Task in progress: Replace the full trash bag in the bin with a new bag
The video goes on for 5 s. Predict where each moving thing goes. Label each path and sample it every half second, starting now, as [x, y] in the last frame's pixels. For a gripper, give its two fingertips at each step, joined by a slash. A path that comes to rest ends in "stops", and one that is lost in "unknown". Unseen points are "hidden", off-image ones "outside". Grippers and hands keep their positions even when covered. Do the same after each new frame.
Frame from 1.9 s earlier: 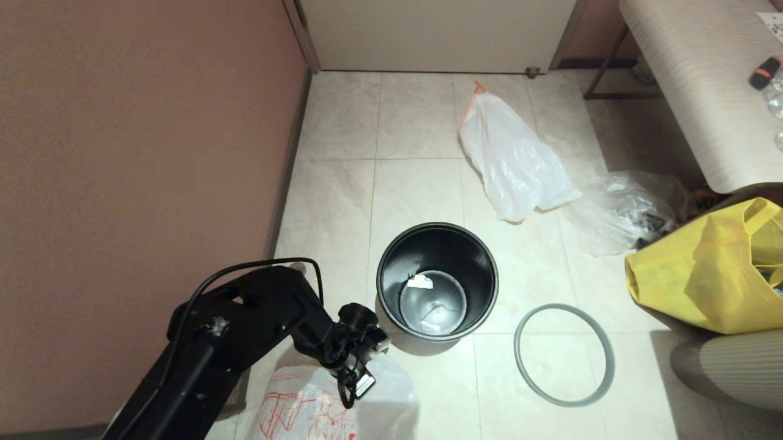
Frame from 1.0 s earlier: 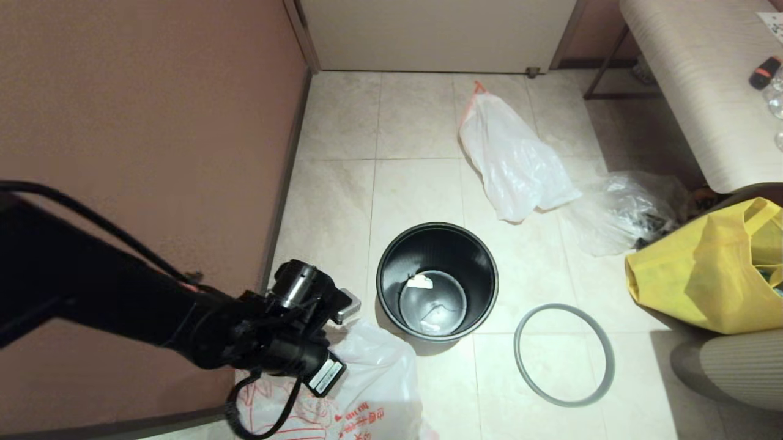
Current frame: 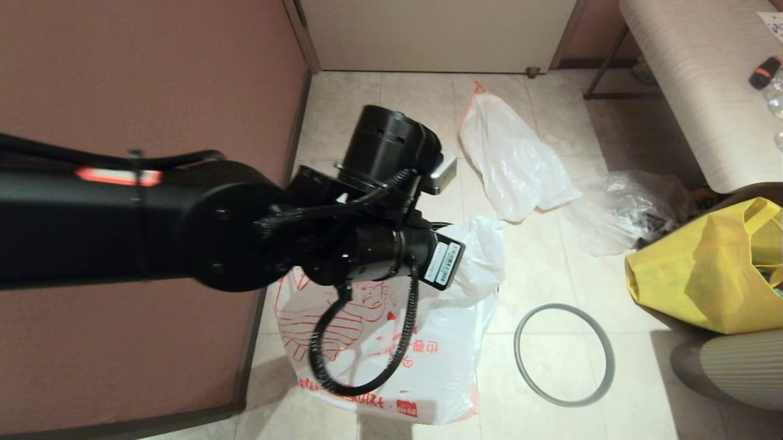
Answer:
white plastic bag with red print: [387, 321] [390, 325] [394, 329] [393, 340] [402, 337] [417, 328] [428, 332] stops
black trash bin: hidden hidden [420, 301] [414, 310] [421, 306] [433, 295] stops
robot's left gripper: [437, 248]/[439, 249] [457, 271]/[458, 272] [427, 298]/[427, 298] [420, 320]/[420, 321] [421, 307]/[430, 317] [434, 288]/[458, 309] [439, 279]/[472, 301] [429, 277]/[467, 298] [438, 269]/[461, 280] [416, 317]/[417, 317] [365, 351]/[366, 352]

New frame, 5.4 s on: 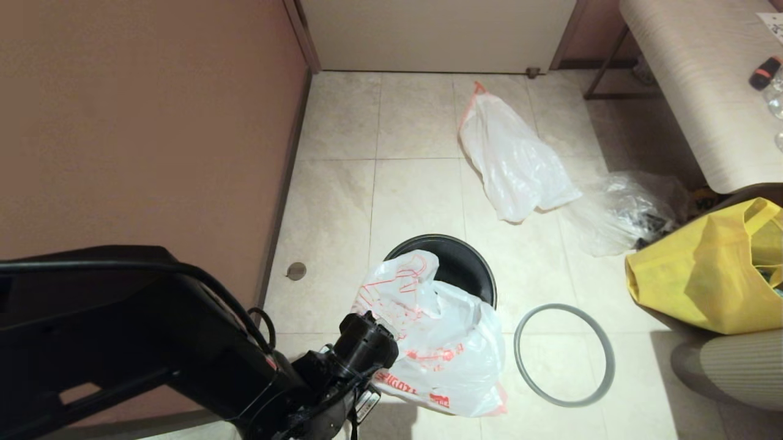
robot's left gripper: [350, 369]/[351, 370] [367, 368]/[368, 369] [360, 400]/[361, 400] [346, 388]/[347, 389] [327, 390]/[343, 398] [315, 374]/[350, 384] [318, 340]/[355, 354] [338, 328]/[372, 347] [346, 328]/[376, 347] [367, 336]/[368, 337] [358, 347]/[359, 347]

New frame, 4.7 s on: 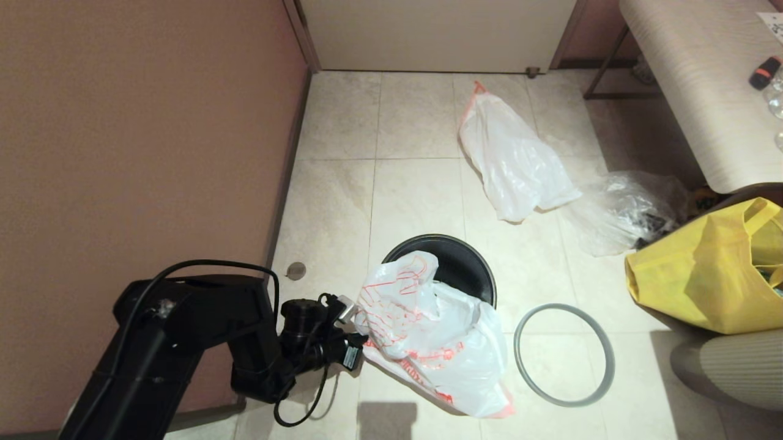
white plastic bag with red print: [432, 336] [429, 337] [440, 332] [448, 323] [450, 315] [450, 312] [449, 310] stops
robot's left gripper: [365, 338]/[366, 338] [351, 351]/[351, 352] [387, 326]/[387, 327] [423, 252]/[423, 253] [423, 246]/[424, 246] [425, 228]/[426, 229] [418, 221]/[419, 221] [412, 216]/[413, 216] [409, 216]/[410, 216] [408, 219]/[409, 219] [404, 226]/[411, 227]
robot's right gripper: outside outside outside outside outside [669, 362]/[671, 361] [535, 364]/[554, 355] [496, 369]/[534, 346] [487, 394]/[529, 358] [483, 345]/[508, 330] [499, 338]/[500, 338]

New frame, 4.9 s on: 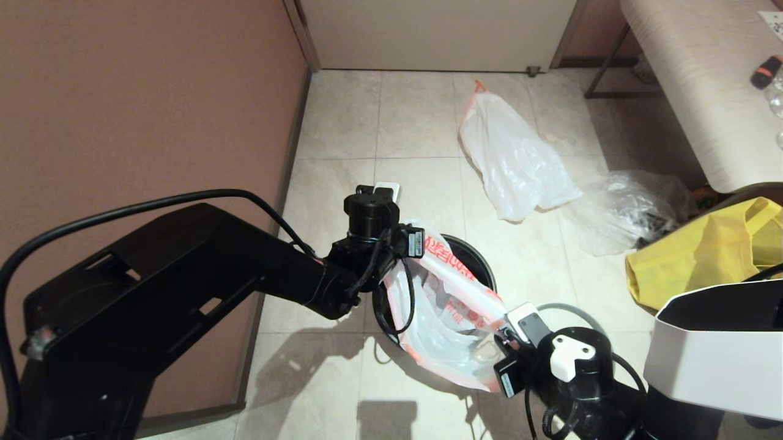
white plastic bag with red print: [443, 310] [445, 308] [444, 305] [445, 304] [444, 309] [435, 329] [435, 310] [435, 319] stops
robot's left gripper: [406, 226]/[409, 226] [385, 252]/[418, 256] [363, 321]/[412, 320] [384, 298]/[414, 297] [386, 314]/[387, 314] [373, 337]/[374, 337] [371, 303]/[372, 303] [380, 320]/[381, 320] [370, 319]/[392, 321] [352, 341]/[395, 350] [379, 343]/[404, 346]
robot's right gripper: [499, 338]/[500, 337] [503, 330]/[504, 330] [508, 325]/[509, 324] [514, 320]/[515, 320] [517, 326]/[518, 325] [519, 349]/[520, 348] [519, 329]/[519, 329] [518, 347]/[519, 346] [505, 354]/[527, 343] [506, 399]/[544, 373] [523, 398]/[553, 379]

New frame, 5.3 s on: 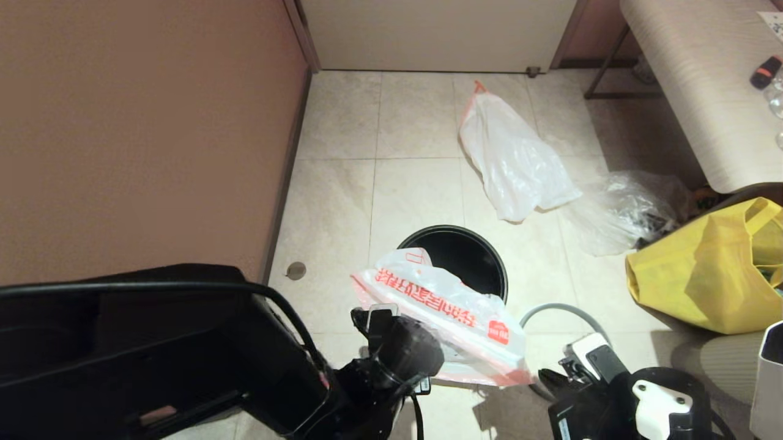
white plastic bag with red print: [440, 319] [440, 319] [440, 318] [441, 319] [446, 332] [446, 329] [439, 311] [436, 305] [437, 304] [432, 302] [444, 300]
black trash bin: [445, 291] [445, 291] [445, 291] [446, 291] [458, 298] [460, 297] [453, 288] [447, 283] [449, 284] stops
robot's left gripper: [401, 358]/[402, 358] [395, 353]/[418, 349] [391, 327]/[429, 316] [389, 327]/[425, 316] [405, 319]/[409, 318] [402, 308]/[407, 307] [396, 292]/[401, 290] [395, 290]/[400, 288] [396, 294]/[401, 291] [397, 297]/[401, 295] [396, 301]/[400, 299]
robot's right gripper: [544, 376]/[546, 375] [549, 364]/[550, 363] [543, 367]/[545, 366] [533, 375]/[534, 374] [511, 406]/[512, 405] [492, 408]/[493, 407] [459, 382]/[460, 382] [472, 369]/[473, 368] [475, 383]/[476, 382] [477, 350]/[477, 349] [508, 309]/[509, 309]

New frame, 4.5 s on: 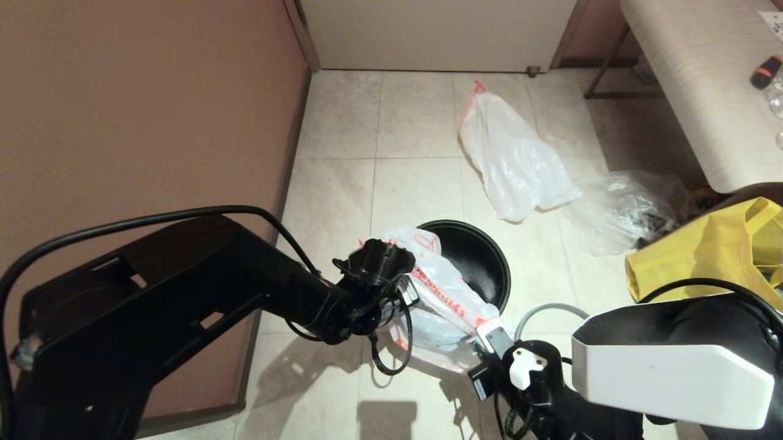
white plastic bag with red print: [432, 302] [444, 300] [457, 297] [466, 302] [469, 305] [470, 306] [472, 313] [475, 321] [478, 330] stops
black trash bin: [449, 286] [450, 289] [451, 292] [461, 297] [466, 300] [465, 302] [469, 311] [473, 321] [478, 332] [479, 336] [481, 338]
robot's left gripper: [397, 297]/[401, 295] [396, 301]/[400, 299] [399, 311]/[403, 309] [408, 316]/[412, 314] [411, 325]/[416, 324] [418, 337]/[423, 336] [423, 344]/[427, 343] stops
robot's right gripper: [478, 346]/[479, 345] [510, 307]/[511, 306] [526, 283]/[527, 283] [525, 261]/[526, 261] [520, 253]/[521, 253] [519, 242]/[520, 242] [506, 248]/[506, 248] [496, 252]/[497, 251] [474, 255]/[475, 254] [463, 244]/[464, 244] [467, 243]/[468, 243]

